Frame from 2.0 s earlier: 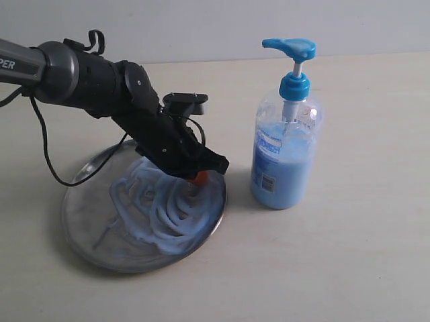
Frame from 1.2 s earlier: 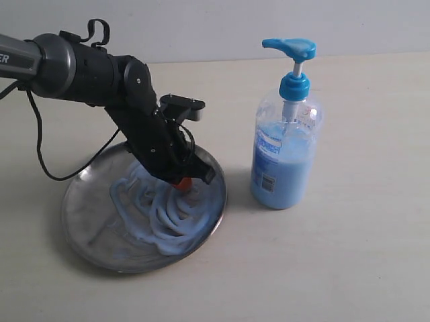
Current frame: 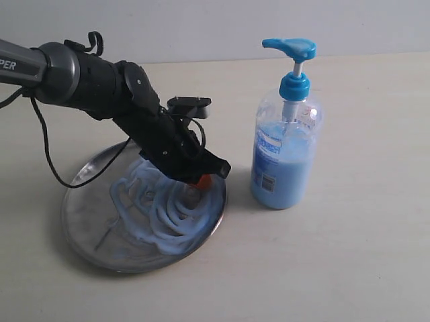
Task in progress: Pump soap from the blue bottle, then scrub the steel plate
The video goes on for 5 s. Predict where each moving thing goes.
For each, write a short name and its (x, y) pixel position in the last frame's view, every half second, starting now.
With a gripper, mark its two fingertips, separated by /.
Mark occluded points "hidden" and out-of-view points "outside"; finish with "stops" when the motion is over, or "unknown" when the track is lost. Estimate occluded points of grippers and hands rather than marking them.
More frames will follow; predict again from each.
robot's left gripper: (210, 188)/(211, 189) (195, 187)/(196, 187) (185, 200)/(185, 200) (198, 213)/(198, 213) (211, 202)/(212, 202) (192, 177)/(192, 177) (189, 124)/(189, 124) (171, 79)/(172, 79) (109, 38)/(109, 38) outside outside

